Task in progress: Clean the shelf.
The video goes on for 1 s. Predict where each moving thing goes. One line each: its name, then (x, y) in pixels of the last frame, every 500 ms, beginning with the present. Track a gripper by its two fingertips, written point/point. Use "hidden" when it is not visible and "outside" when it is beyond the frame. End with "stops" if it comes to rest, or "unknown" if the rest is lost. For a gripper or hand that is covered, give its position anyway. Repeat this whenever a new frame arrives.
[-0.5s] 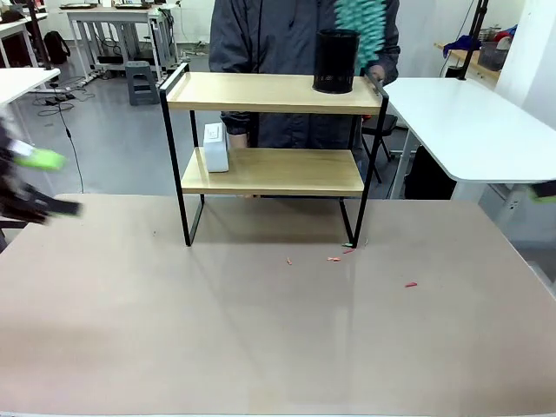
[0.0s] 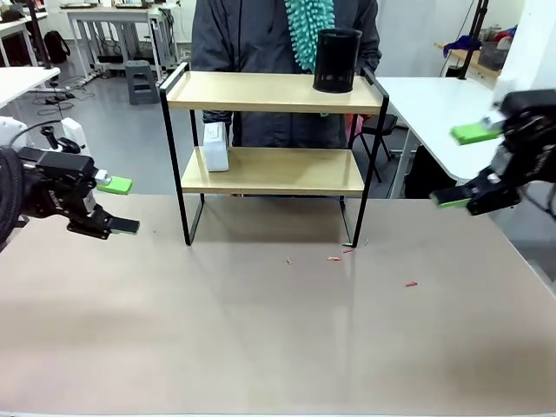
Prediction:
teal microfiber duster: (312, 40) (301, 41) (300, 39)
robot's right gripper: (439, 199)/(458, 136) (465, 192)/(492, 127) (464, 193)/(490, 128)

